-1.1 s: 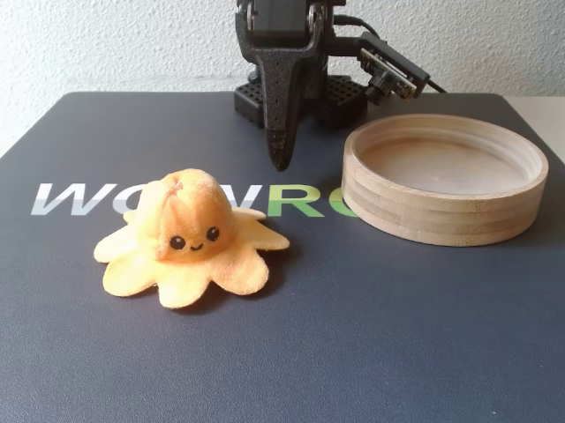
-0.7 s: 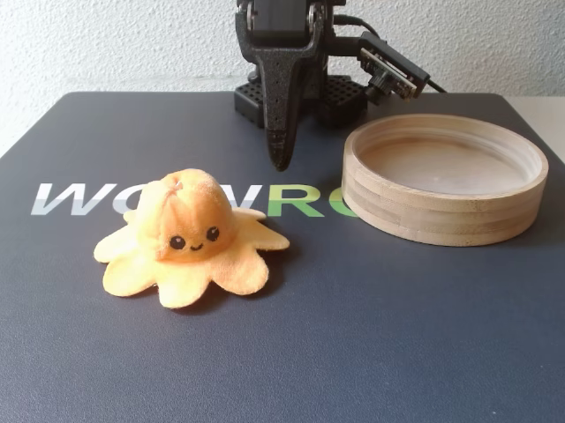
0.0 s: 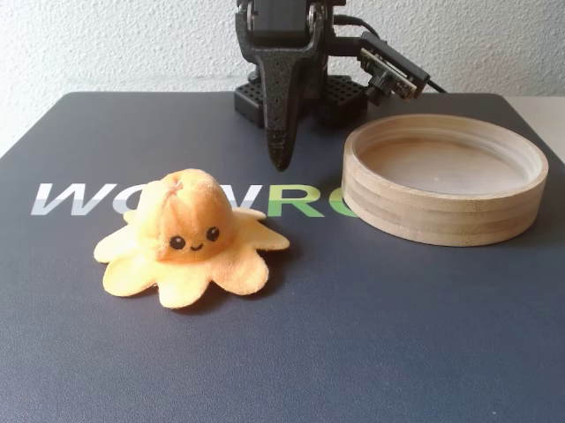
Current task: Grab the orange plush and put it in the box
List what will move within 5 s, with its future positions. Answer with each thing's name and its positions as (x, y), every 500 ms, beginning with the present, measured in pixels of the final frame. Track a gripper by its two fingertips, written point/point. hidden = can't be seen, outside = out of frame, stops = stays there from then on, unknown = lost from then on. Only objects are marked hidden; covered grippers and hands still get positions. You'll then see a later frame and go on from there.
orange octopus plush: (190, 238) (190, 238) (188, 239) (180, 243) (247, 209) (416, 120) (451, 150) (465, 162) stops
black robot gripper: (280, 170)/(282, 166) (278, 138)/(281, 137) (199, 130)/(254, 158) (106, 228)/(199, 203) (239, 194)/(255, 177) (416, 98)/(413, 89) (452, 92)/(455, 87) (412, 75)/(422, 79) (298, 58)/(300, 57) (290, 81)/(293, 79) (316, 114)/(318, 110)

